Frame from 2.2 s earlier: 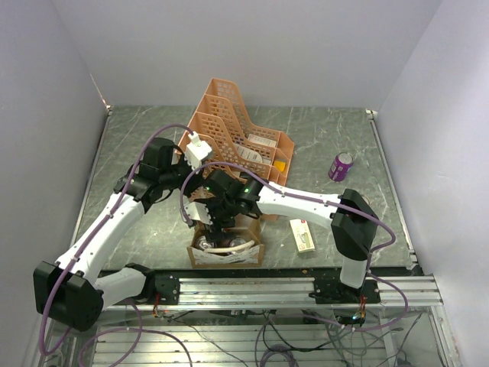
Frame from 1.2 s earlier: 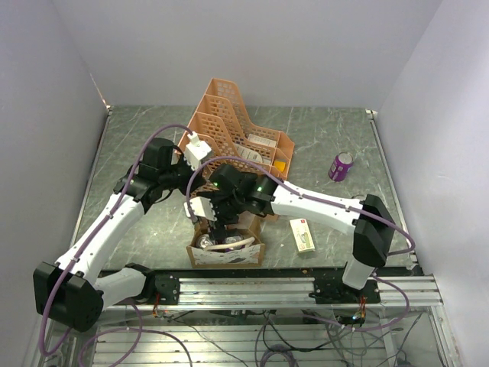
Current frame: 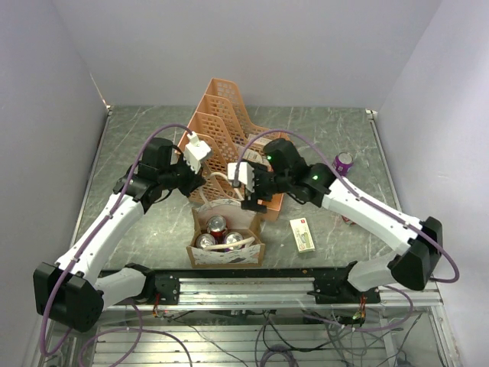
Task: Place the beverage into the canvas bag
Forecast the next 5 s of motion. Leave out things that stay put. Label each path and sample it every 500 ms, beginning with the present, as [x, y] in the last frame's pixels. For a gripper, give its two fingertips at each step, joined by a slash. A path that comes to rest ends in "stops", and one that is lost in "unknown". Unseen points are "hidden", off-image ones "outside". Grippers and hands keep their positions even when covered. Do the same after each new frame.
purple soda can: [341, 167] hidden [341, 167] [341, 167] [340, 167] [339, 163] [317, 161] [272, 177] [249, 201] [238, 211] [245, 210]
robot's right gripper: [242, 206]/[242, 180] [296, 172]/[313, 152] [338, 164]/[361, 155] [336, 165]/[357, 157] [334, 167]/[350, 161] [332, 169]/[346, 163] [318, 155]/[331, 144] [278, 181]/[281, 161] [251, 211]/[248, 189] [240, 219]/[237, 198] [252, 218]/[250, 196]

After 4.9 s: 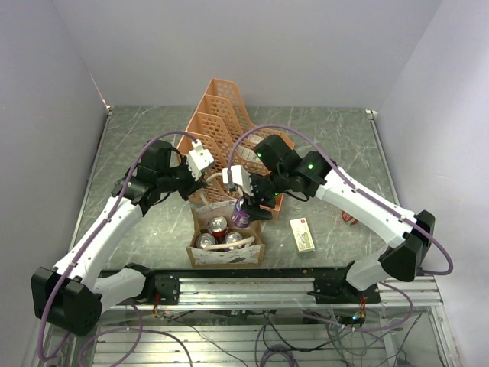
purple soda can: [244, 210] [248, 211] [243, 219] [238, 219] [238, 222] hidden hidden hidden hidden hidden [239, 227]
robot's right gripper: [248, 218]/[245, 197] [253, 219]/[251, 198] [247, 226]/[244, 206] [240, 225]/[238, 204] [241, 229]/[239, 209] [240, 230]/[239, 211] [241, 233]/[239, 214] [240, 235]/[238, 216] [240, 235]/[238, 213] [241, 234]/[238, 209] [238, 227]/[235, 201]

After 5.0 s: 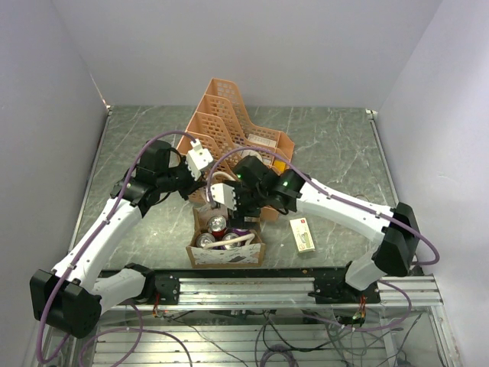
red cola can: [355, 209] [355, 209] [355, 209] [355, 209] [355, 209] [355, 209] [354, 210] [349, 201] [324, 180] [276, 182] [245, 207]
robot's right gripper: [238, 226]/[235, 200] [241, 209]/[242, 182] [278, 177]/[291, 152] [325, 171]/[349, 156] [349, 190]/[376, 181] [349, 210]/[373, 202] [349, 211]/[366, 205] [350, 201]/[365, 194] [319, 185]/[330, 172] [277, 188]/[280, 168] [248, 219]/[243, 198]

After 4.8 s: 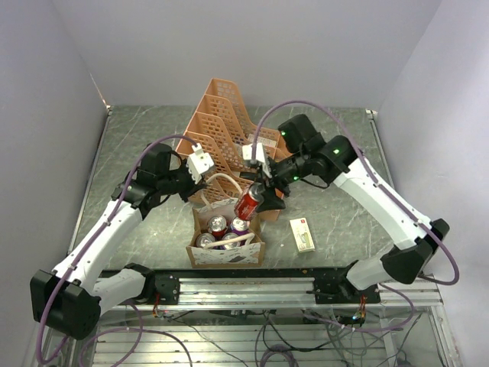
red cola can: [250, 201] [238, 217] [239, 221] [243, 222] [245, 225] [247, 228] [245, 228] [244, 231] [245, 233] [244, 234] [243, 236]
robot's right gripper: [256, 209]/[253, 189] [243, 226]/[237, 207] [243, 227]/[239, 208] [253, 228]/[249, 208] [256, 237]/[250, 218] [253, 236]/[249, 218] [250, 237]/[244, 218] [251, 242]/[241, 224] [253, 244]/[243, 226] [252, 245]/[243, 227] [253, 247]/[242, 230]

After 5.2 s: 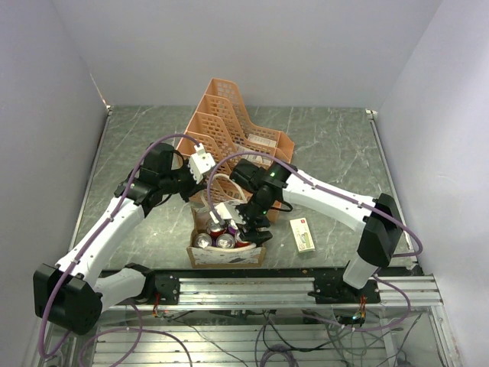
robot's left gripper: [208, 186]/[208, 186] [208, 186]/[208, 186] [208, 186]/[208, 186] [208, 186]/[208, 186] [208, 186]/[208, 186] [208, 186]/[208, 186] [207, 185]/[207, 185] [207, 184]/[207, 184] [207, 184]/[209, 188] [158, 147]/[184, 163] [110, 145]/[145, 148]
robot's right gripper: [252, 247]/[242, 231] [252, 251]/[243, 234] [253, 249]/[244, 231] [252, 249]/[243, 229] [251, 248]/[243, 230] [246, 239]/[239, 221] [251, 213]/[250, 192] [301, 168]/[318, 152] [325, 158]/[352, 147] [335, 154]/[365, 148] [344, 147]/[377, 142]

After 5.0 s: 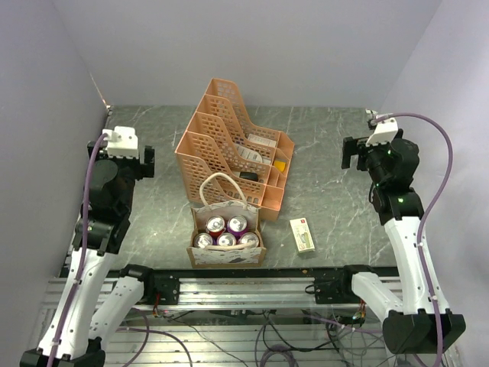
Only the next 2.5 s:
robot's left gripper: [109, 146]/[144, 148] [116, 150]/[150, 154] stops

